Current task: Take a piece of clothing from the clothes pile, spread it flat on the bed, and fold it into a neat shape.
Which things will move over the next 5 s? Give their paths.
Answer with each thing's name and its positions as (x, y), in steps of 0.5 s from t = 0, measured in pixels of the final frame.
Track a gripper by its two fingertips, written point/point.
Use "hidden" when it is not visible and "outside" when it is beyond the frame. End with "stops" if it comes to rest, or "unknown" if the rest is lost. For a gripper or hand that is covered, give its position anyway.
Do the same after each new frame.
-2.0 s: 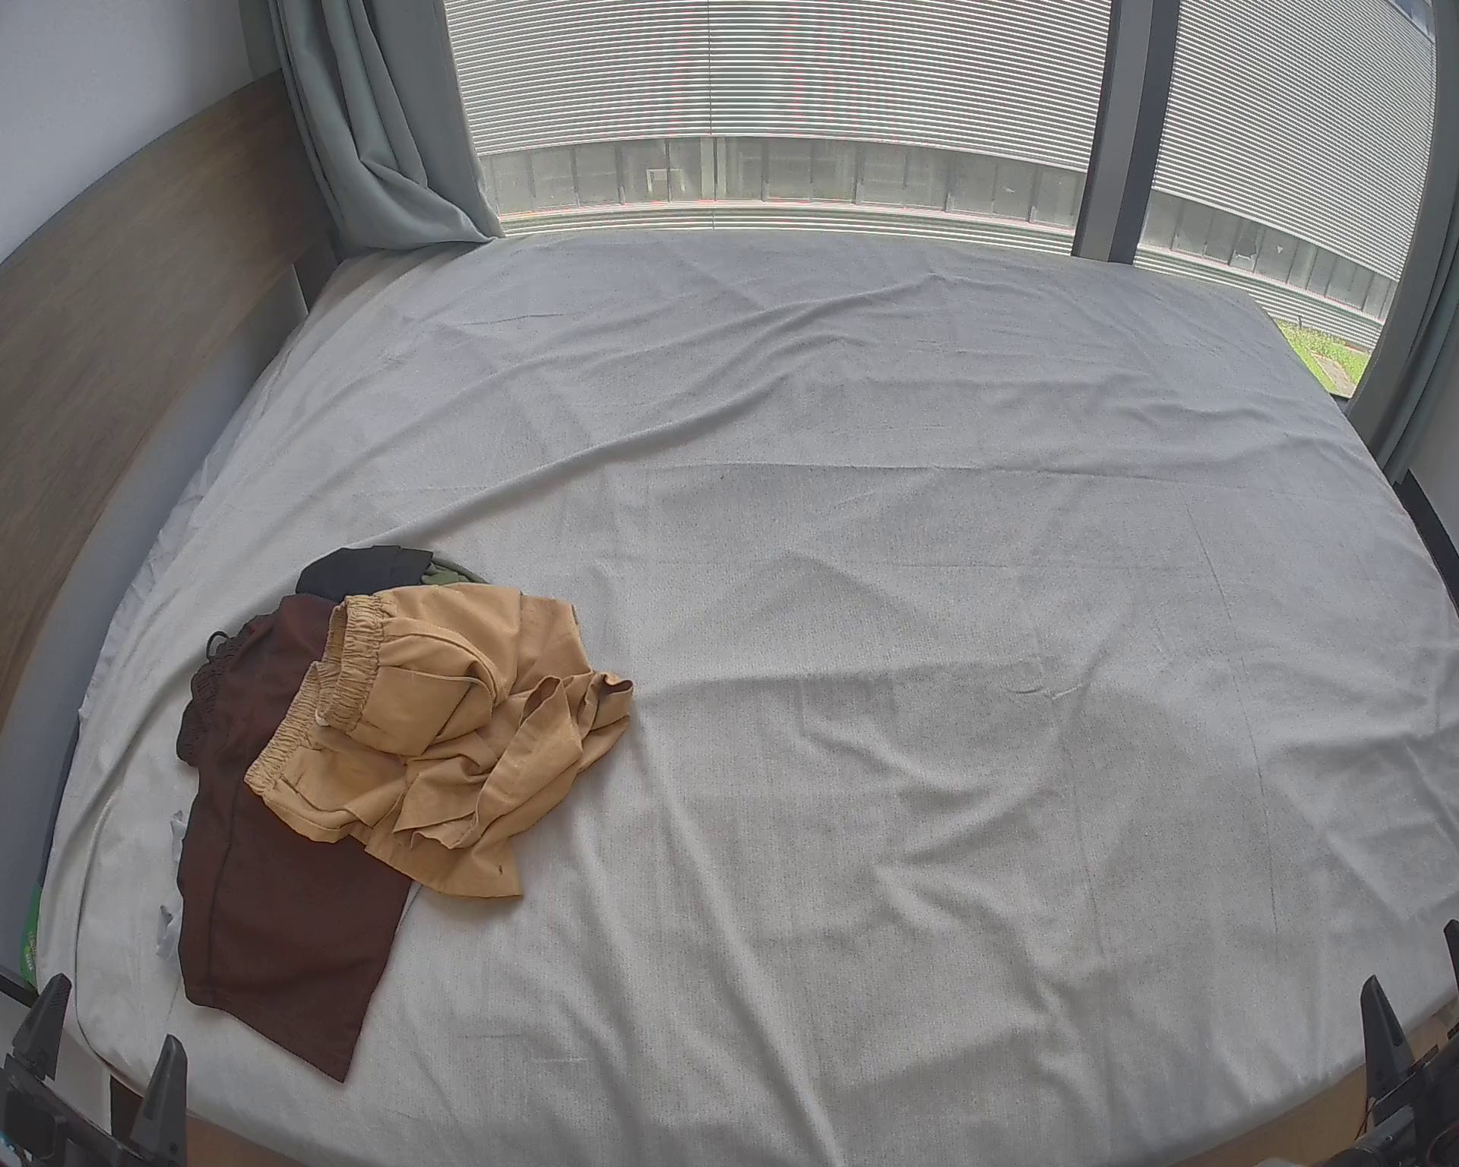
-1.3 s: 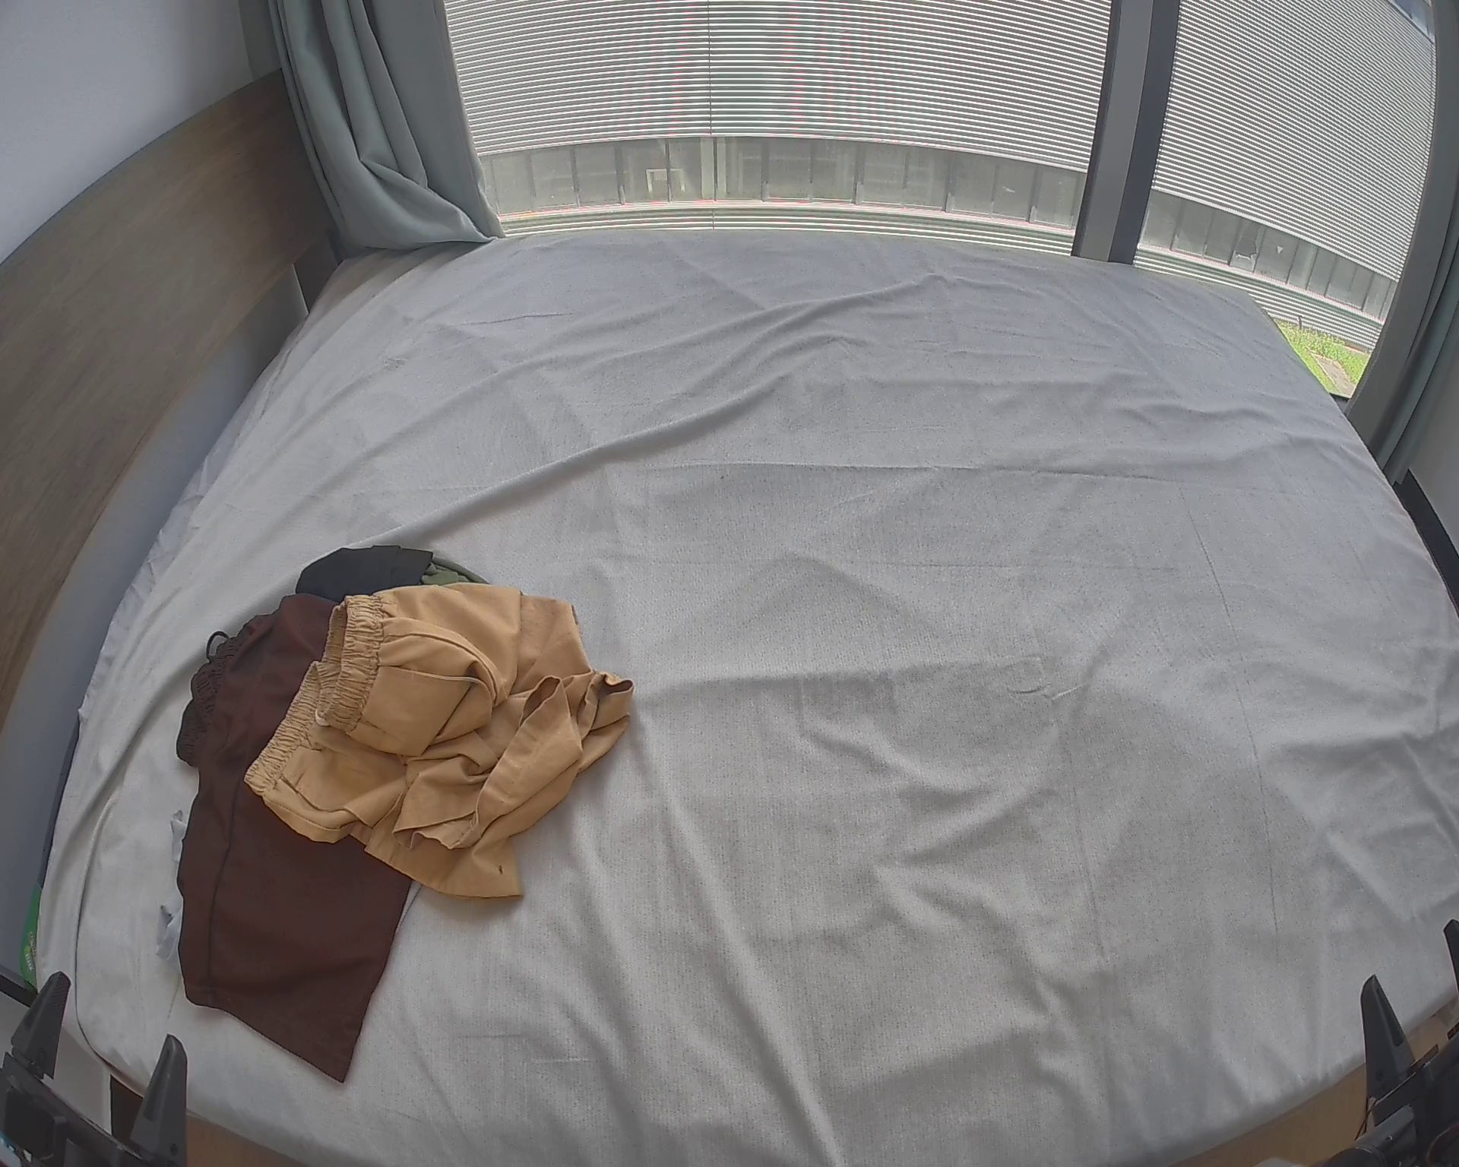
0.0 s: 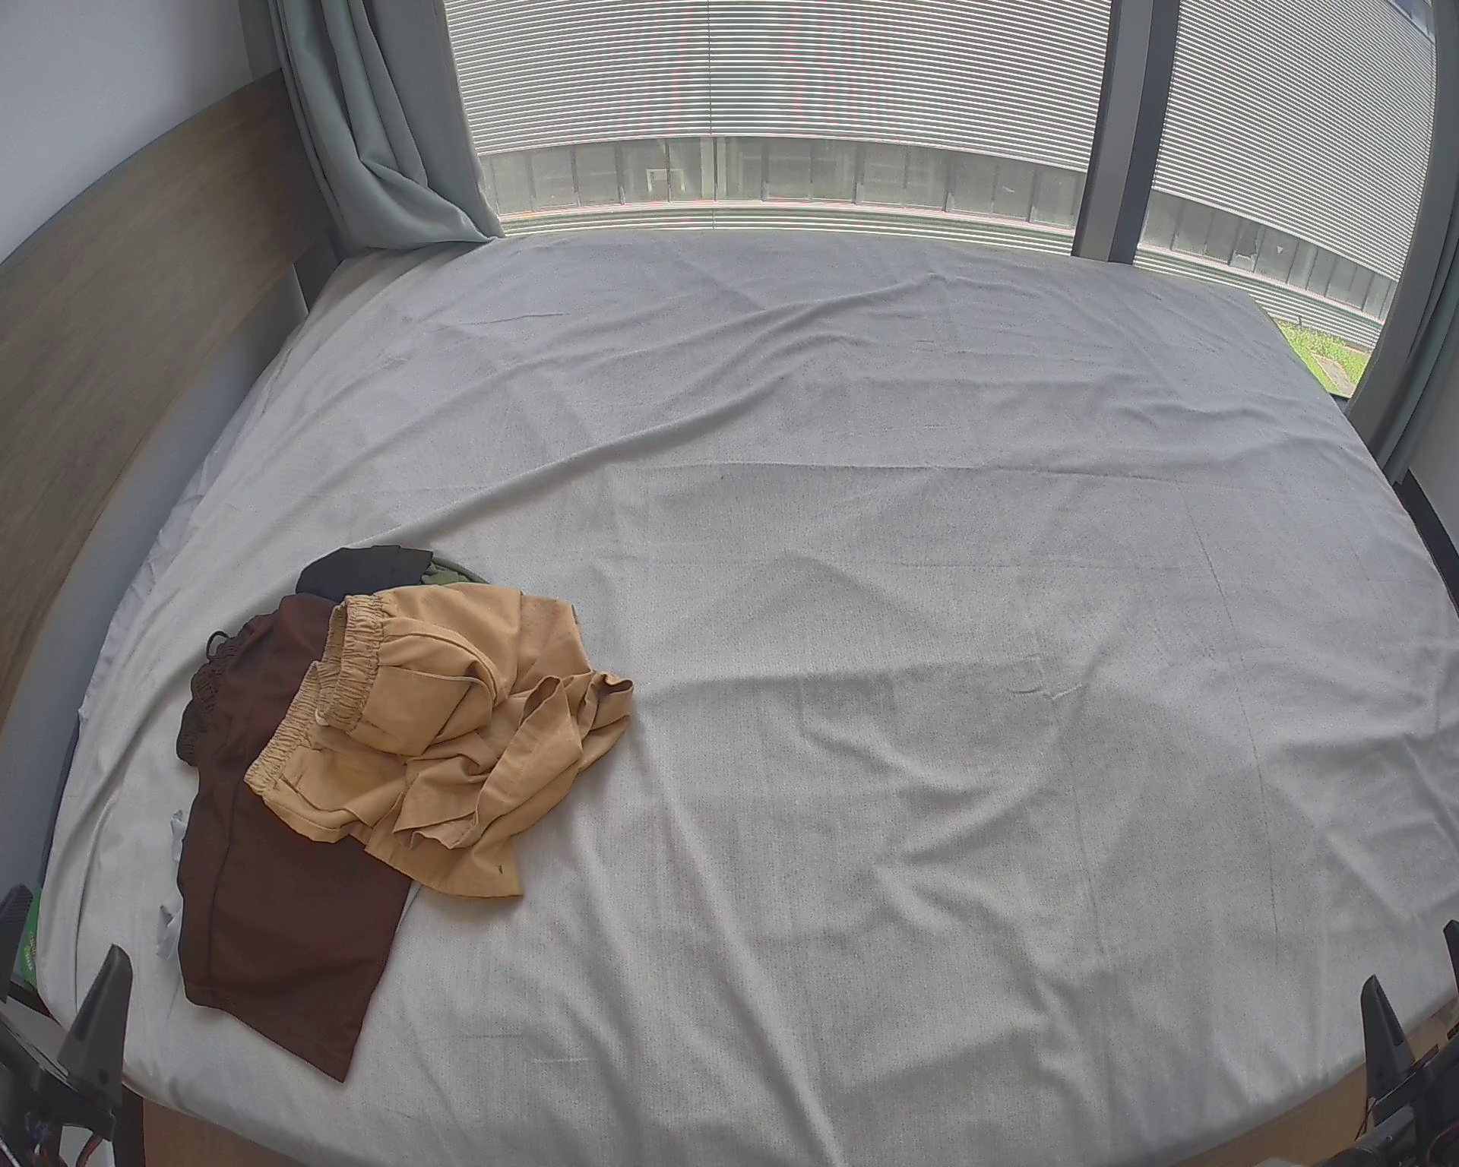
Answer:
robot's left gripper: (30, 891)/(121, 952) (43, 857)/(130, 912) (68, 823)/(154, 888) (77, 729)/(151, 755) (155, 716)/(228, 741) (177, 655)/(243, 668) (209, 660)/(274, 663) (226, 638)/(289, 633) (261, 602)/(318, 592) (297, 615)/(351, 604) (322, 630)/(375, 621)

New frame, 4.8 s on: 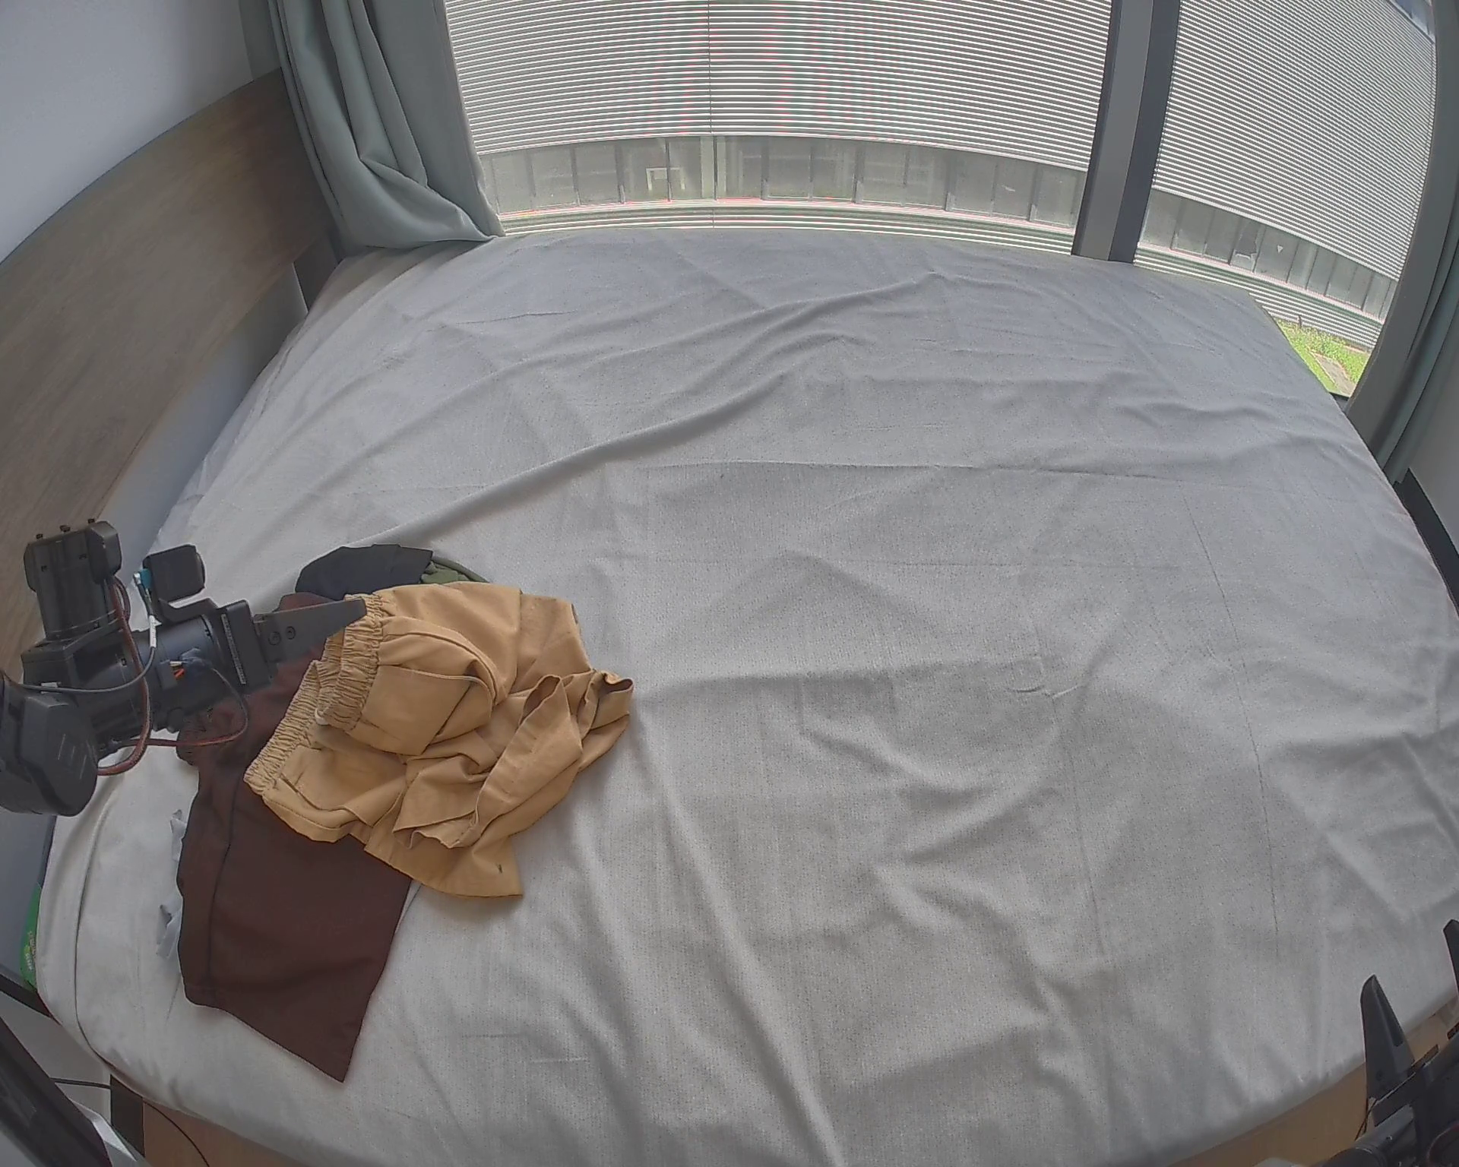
tan drawstring shorts: (440, 732) (440, 732) (440, 732) (440, 732) (440, 732) (441, 730) (443, 726) (445, 722) (446, 717) (446, 711) (454, 703)
robot's left gripper: (309, 624)/(363, 612) (336, 647)/(389, 638) (362, 652)/(415, 647) (381, 655)/(434, 651) (407, 665)/(410, 665) (394, 672)/(397, 672) (369, 668)/(372, 667) (360, 651)/(363, 651) (361, 638)/(364, 637) (379, 550)/(381, 546) (415, 529)/(417, 524)

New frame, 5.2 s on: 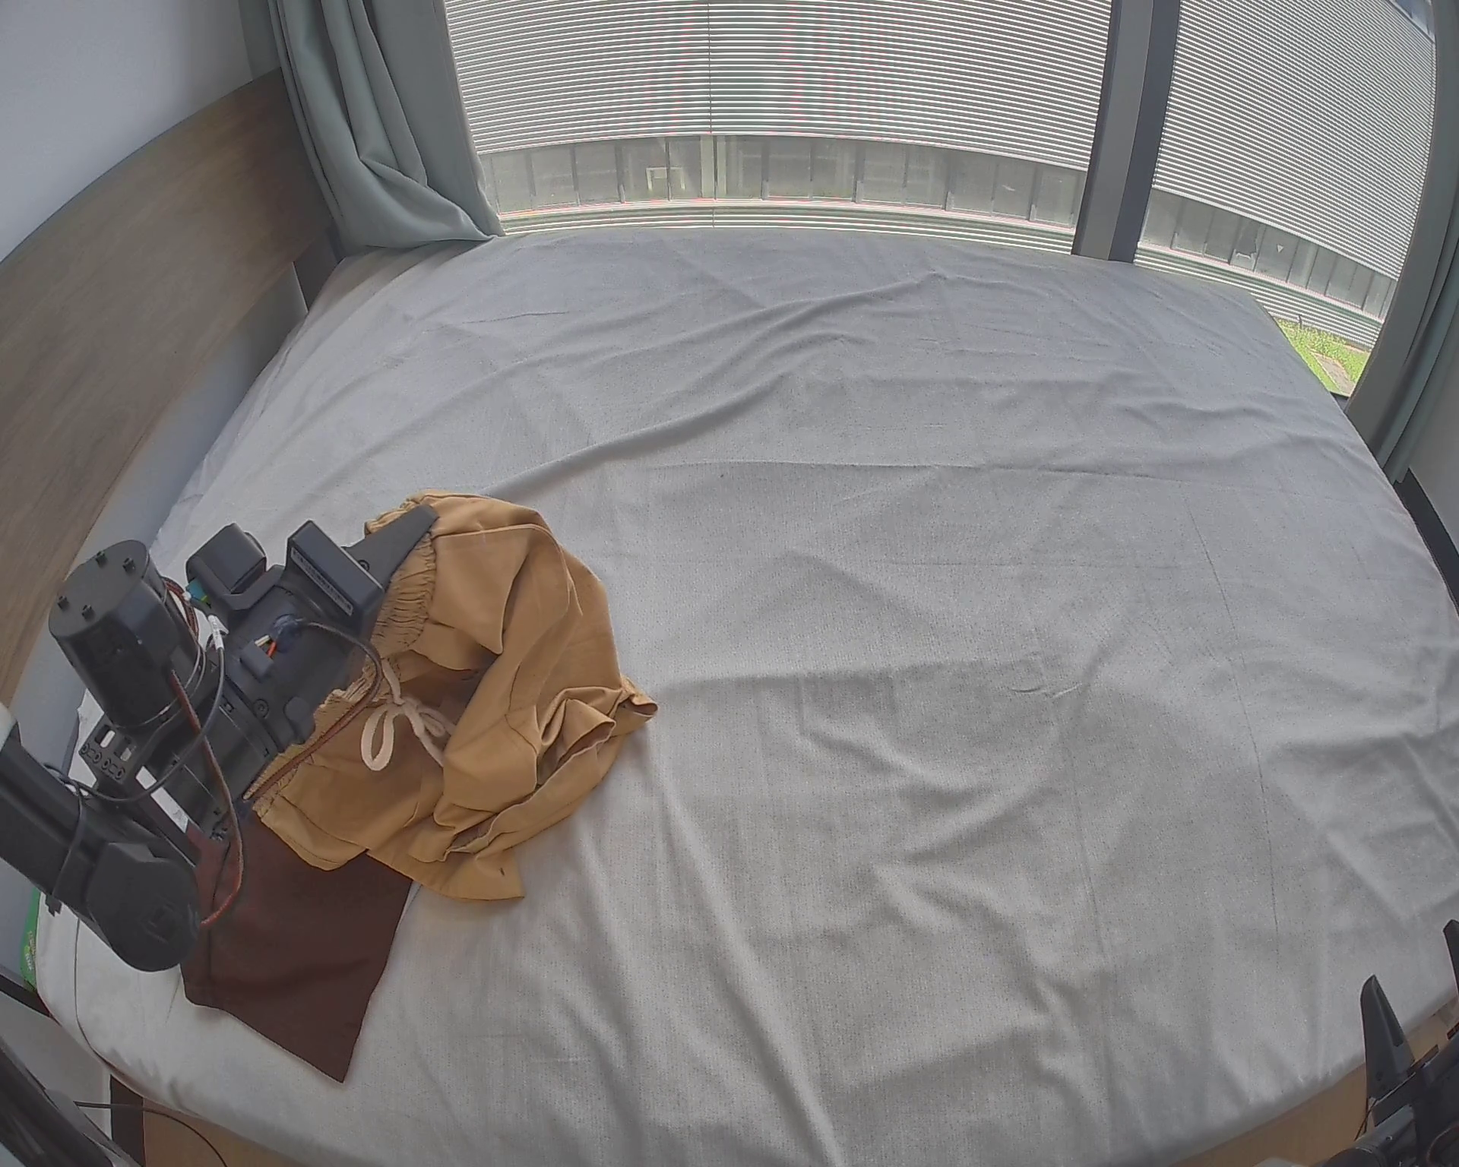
tan drawstring shorts: (458, 700) (488, 693) (541, 702) (639, 743) (749, 793) (869, 797) (993, 791) (1094, 702) (953, 733) (865, 761) (820, 782)
robot's left gripper: (430, 525)/(432, 520) (503, 503)/(505, 498) (619, 501)/(621, 494) (753, 507)/(757, 500) (903, 551)/(908, 546) (1048, 599)/(1054, 594) (1208, 568)/(1214, 562) (1231, 281)/(1235, 271) (983, 428)/(986, 420) (824, 554)/(827, 548) (709, 584)/(712, 579)

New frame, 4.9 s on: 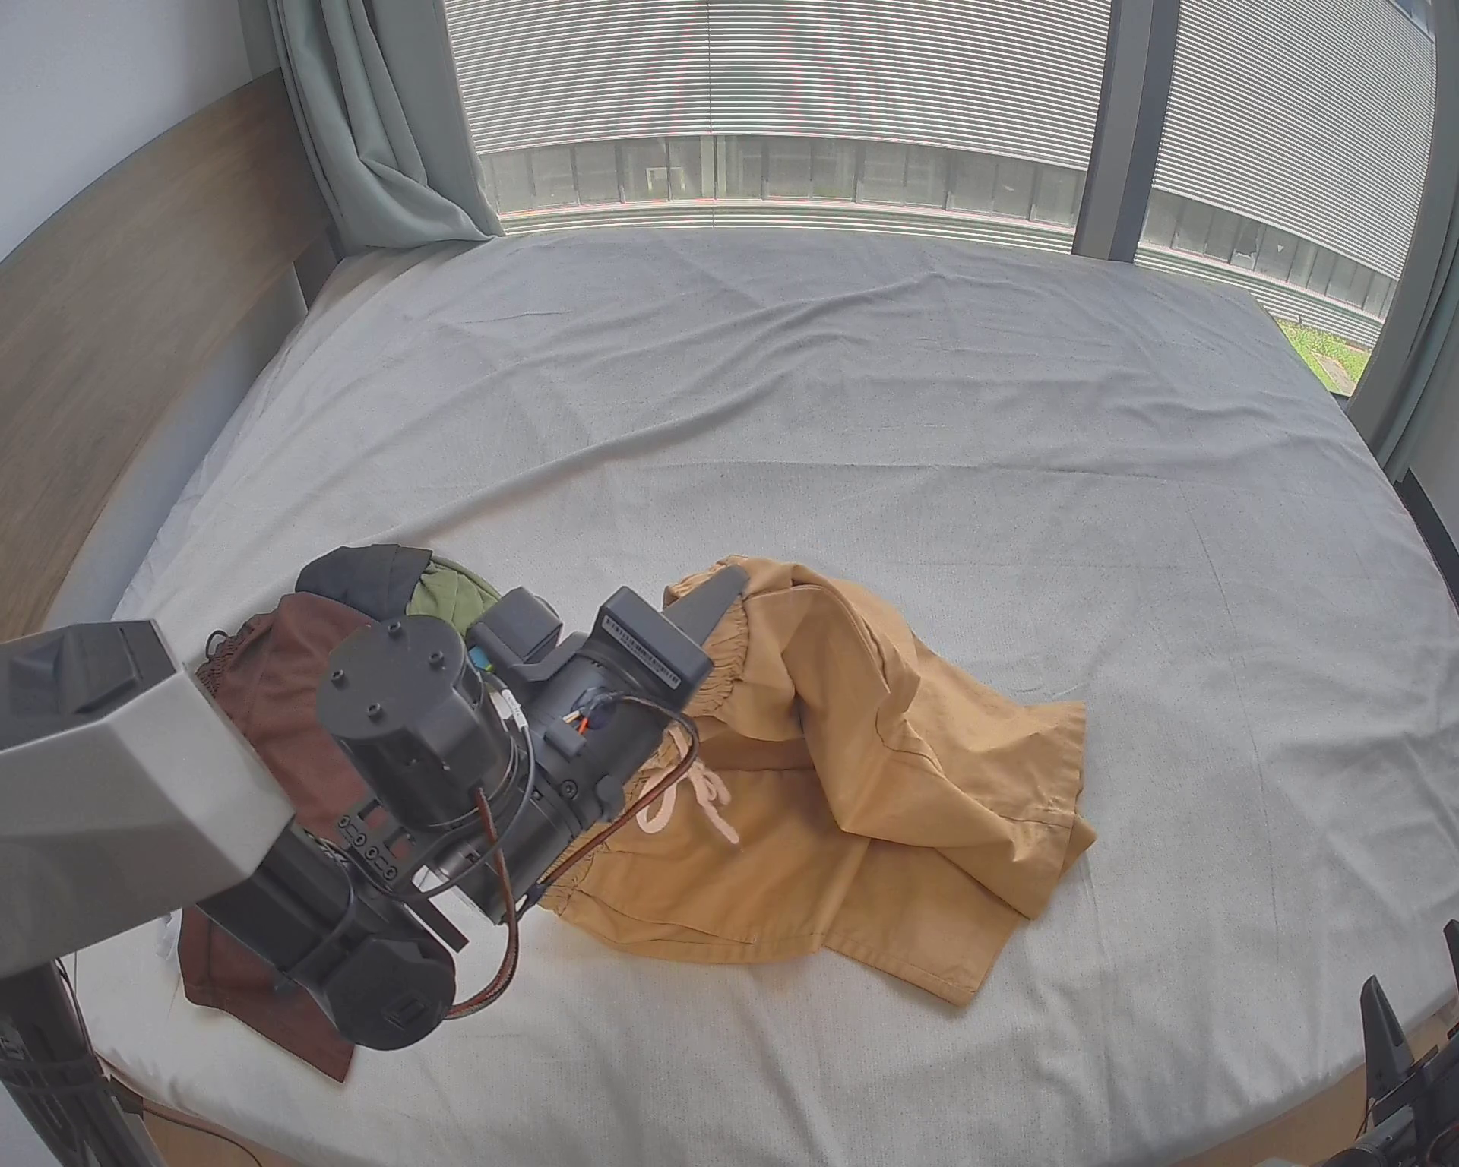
tan drawstring shorts: (823, 782) (810, 783) (802, 787) (796, 790) stops
robot's left gripper: (733, 584)/(736, 579) (638, 602)/(641, 598) (599, 613)/(604, 611) (571, 632)/(576, 631) (530, 650)/(535, 650) (516, 662)/(521, 663) stops
robot's right gripper: (1372, 978)/(1449, 924) (1372, 978)/(1449, 924) (1372, 978)/(1449, 924) (1372, 978)/(1449, 924) (1372, 979)/(1449, 924) (1370, 980)/(1448, 924) (1441, 903)/outside (1360, 869)/(1432, 814) (1270, 893)/(1336, 834) (1206, 858)/(1265, 808) (1146, 846)/(1198, 813)

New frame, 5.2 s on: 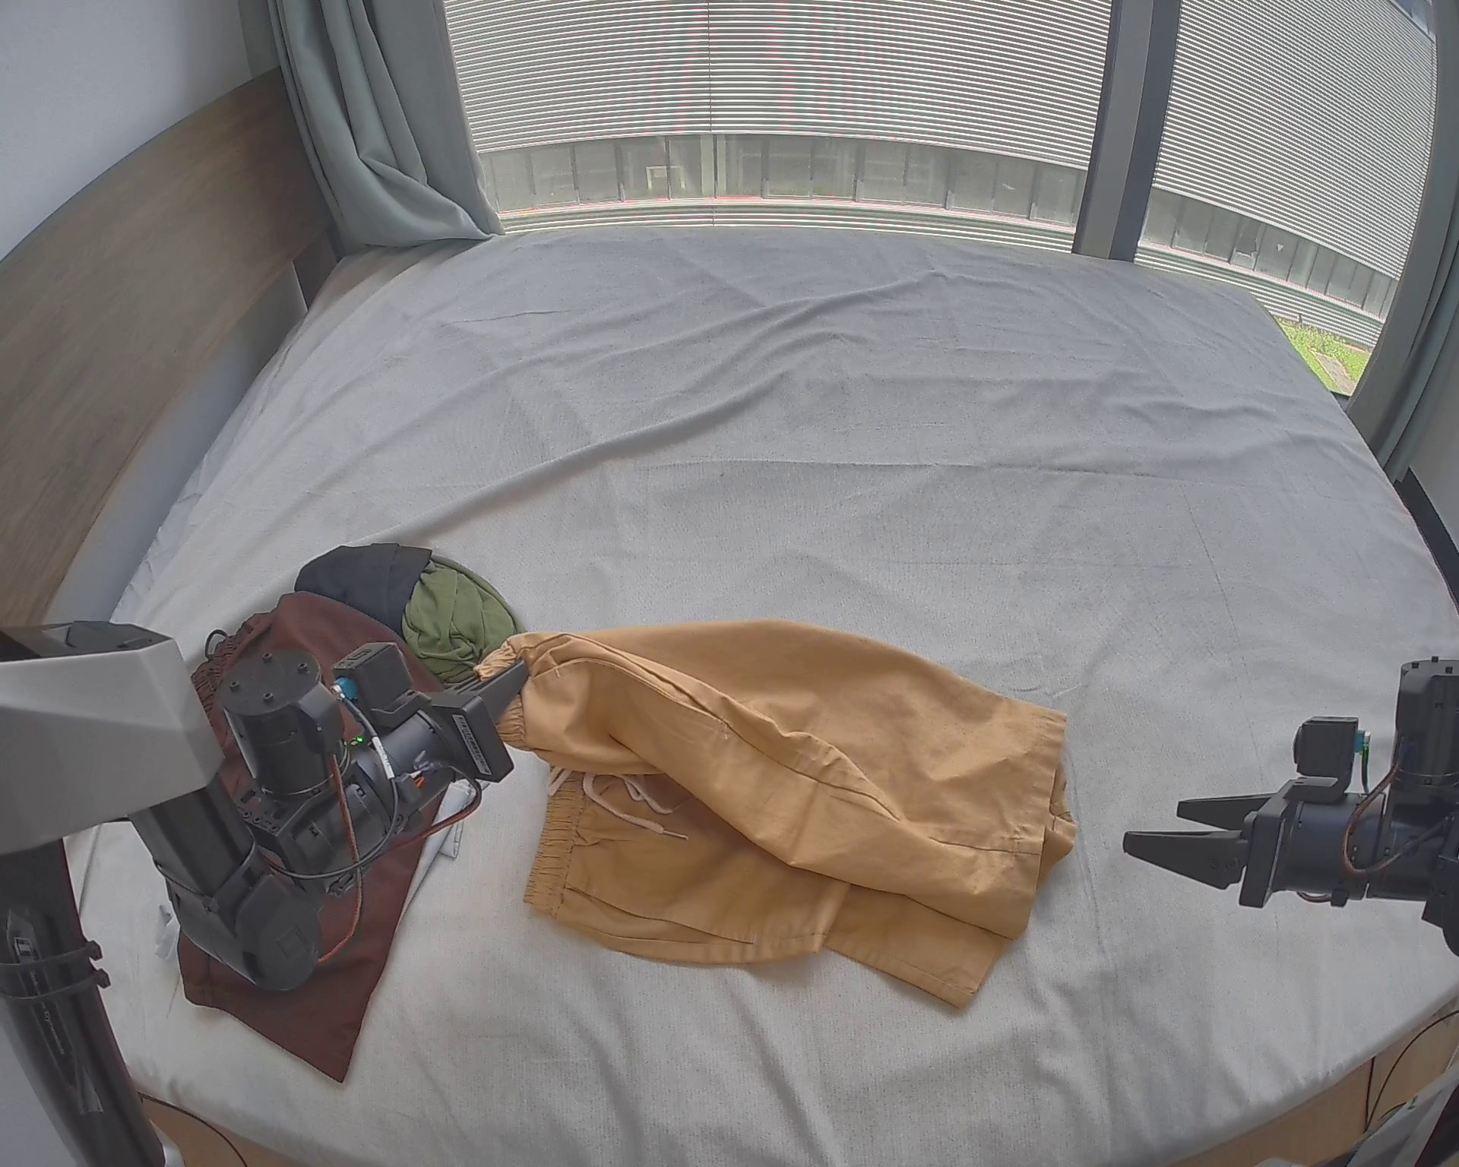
robot's right gripper: (1128, 836)/(1181, 804) (1083, 823)/(1133, 809) (1037, 840)/(1090, 829) (1003, 831)/(1056, 828) (962, 842)/(1016, 844) (972, 834)/(990, 835) (1014, 814)/(1016, 814) (1012, 824)/(1015, 825) (954, 866)/(987, 870) (923, 864)/(964, 865) (950, 862)/(952, 862)

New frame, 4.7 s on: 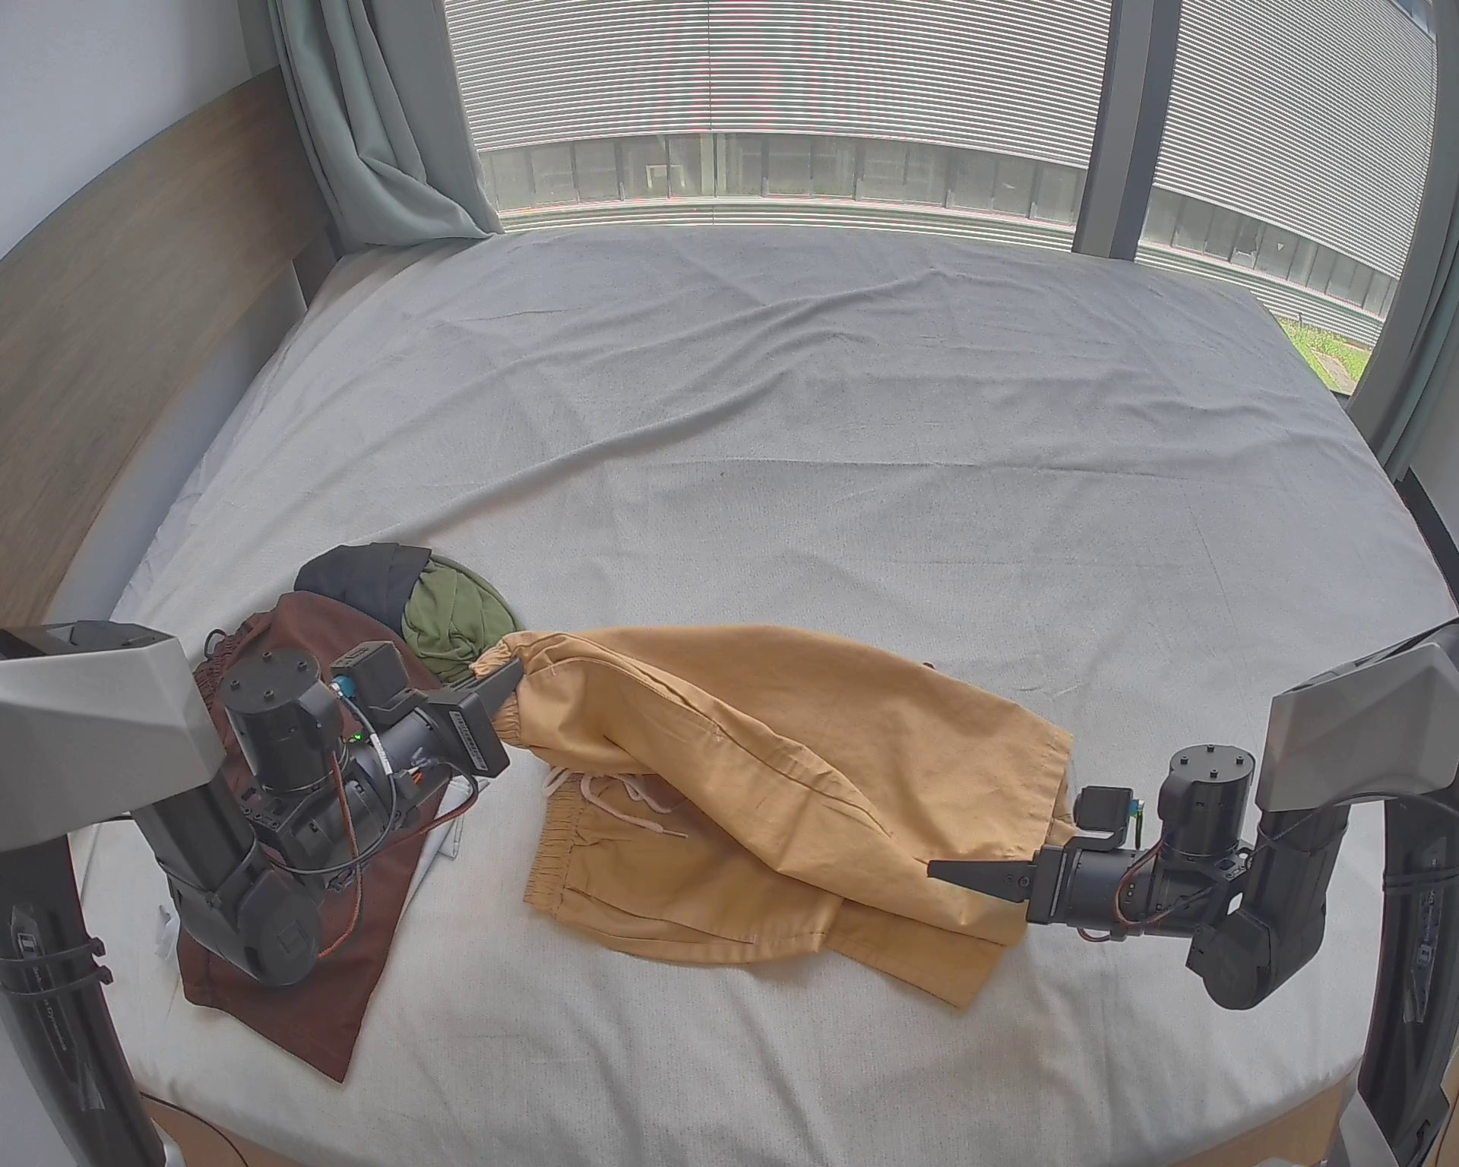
tan drawstring shorts: (789, 800) (787, 791) (773, 764) (764, 759) (761, 755) (766, 749) (771, 743) (773, 739) (771, 733) (767, 723) (761, 713)
robot's left gripper: (515, 669)/(520, 669) (515, 644)/(520, 644) (504, 555)/(508, 554) (477, 534)/(481, 534) (454, 564)/(457, 564) (446, 563)/(450, 563) (434, 556)/(438, 556) (430, 553)/(434, 553) (430, 547)/(433, 547) (434, 540)/(438, 539) (441, 528)/(445, 527)
robot's right gripper: (932, 863)/(960, 864) (954, 850)/(956, 850) (987, 764)/(989, 764) (1022, 689)/(1023, 689) (1047, 654)/(1048, 654) (1074, 626)/(1075, 626) (1100, 607)/(1101, 608) (1112, 597)/(1113, 598) (1106, 585)/(1107, 585) (1093, 539)/(1094, 540) (1079, 513)/(1080, 514)

